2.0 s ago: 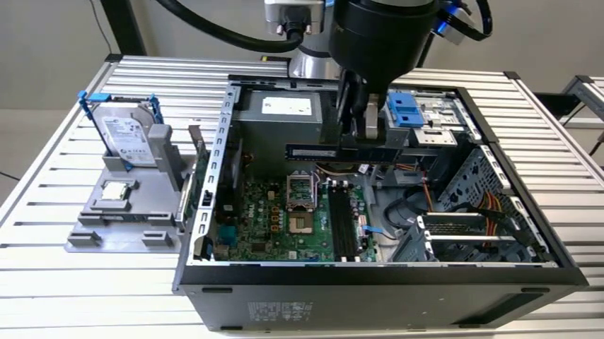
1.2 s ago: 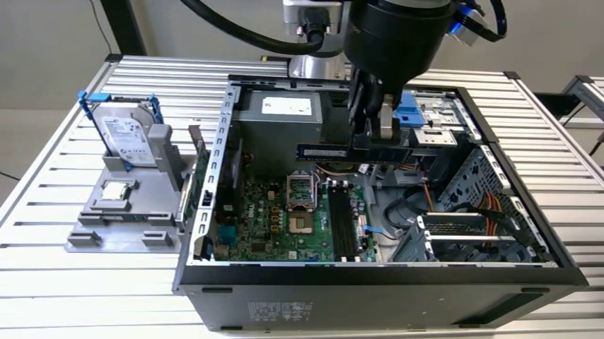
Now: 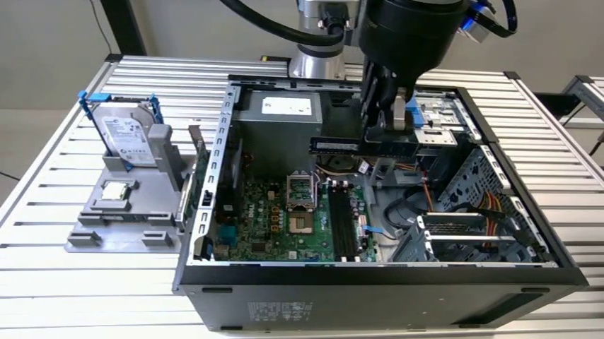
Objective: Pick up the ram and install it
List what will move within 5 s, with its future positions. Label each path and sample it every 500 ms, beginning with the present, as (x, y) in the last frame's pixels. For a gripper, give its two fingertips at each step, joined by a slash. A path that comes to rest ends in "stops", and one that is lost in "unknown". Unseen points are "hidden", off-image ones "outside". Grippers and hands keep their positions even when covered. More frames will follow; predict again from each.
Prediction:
RAM stick: (364, 148) (368, 145) (373, 143) (378, 142) (385, 141) (391, 141) (398, 140) (400, 139) stops
gripper: (366, 147)/(366, 147) (370, 145)/(370, 145) (372, 142)/(372, 142) (379, 141)/(379, 141) (387, 140)/(387, 140) (394, 140)/(394, 140) (399, 139)/(399, 139) stops

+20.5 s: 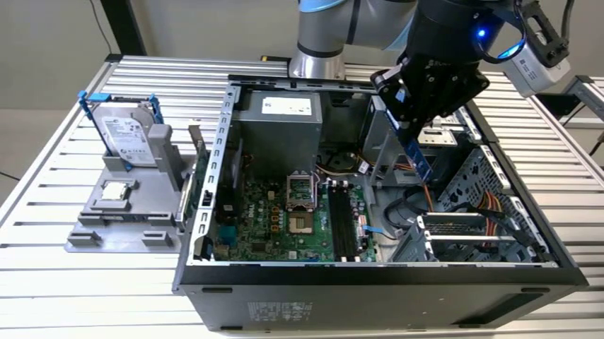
RAM stick: (408, 137) (408, 138) (407, 139) (406, 141) (405, 142) (404, 144) (403, 145) stops

